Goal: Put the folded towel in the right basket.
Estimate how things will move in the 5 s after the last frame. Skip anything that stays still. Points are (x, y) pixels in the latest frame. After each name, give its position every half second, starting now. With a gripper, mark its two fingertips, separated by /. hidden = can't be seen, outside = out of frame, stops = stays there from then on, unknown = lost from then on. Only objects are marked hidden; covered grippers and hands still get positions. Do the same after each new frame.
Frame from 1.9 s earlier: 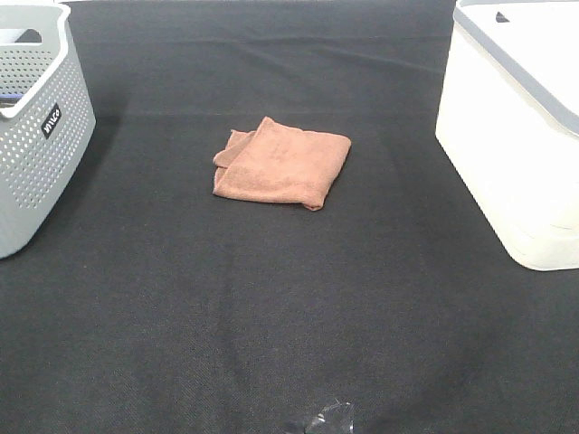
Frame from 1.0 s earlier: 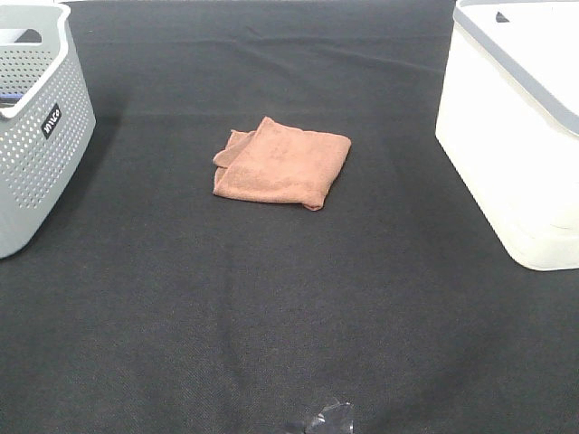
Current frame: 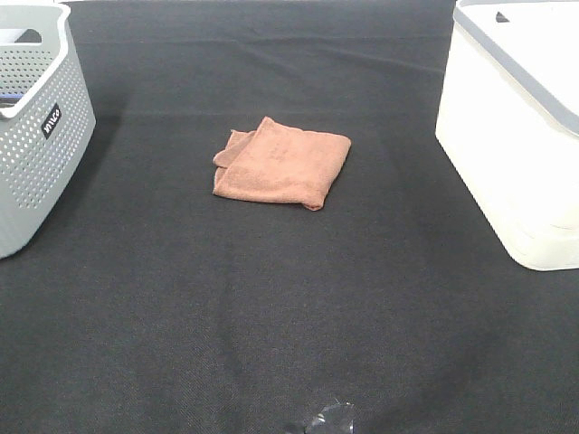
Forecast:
black robot gripper: outside outside outside outside outside (485, 2)/(565, 42) (413, 18)/(485, 53) (338, 74)/(399, 101) (317, 116)/(371, 138) (305, 132)/(357, 151) (294, 148)/(344, 165)

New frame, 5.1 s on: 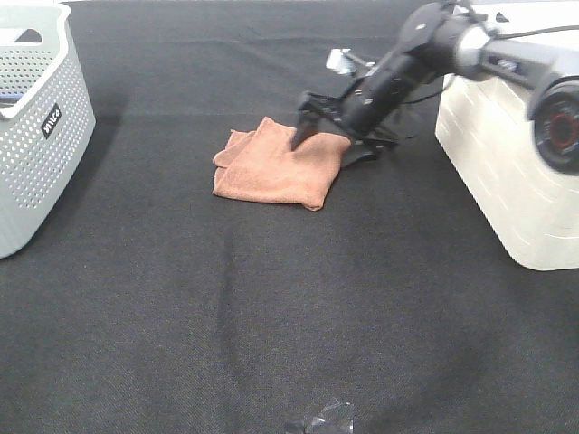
folded orange towel: (281, 165) (265, 140) (249, 115) (261, 40) hidden (568, 71) (574, 110) stops
black robot gripper: (292, 150)/(342, 166) (271, 123)/(303, 134) (251, 97)/(264, 102) (261, 17)/(267, 21) outside outside (569, 34)/(577, 33) outside outside outside outside

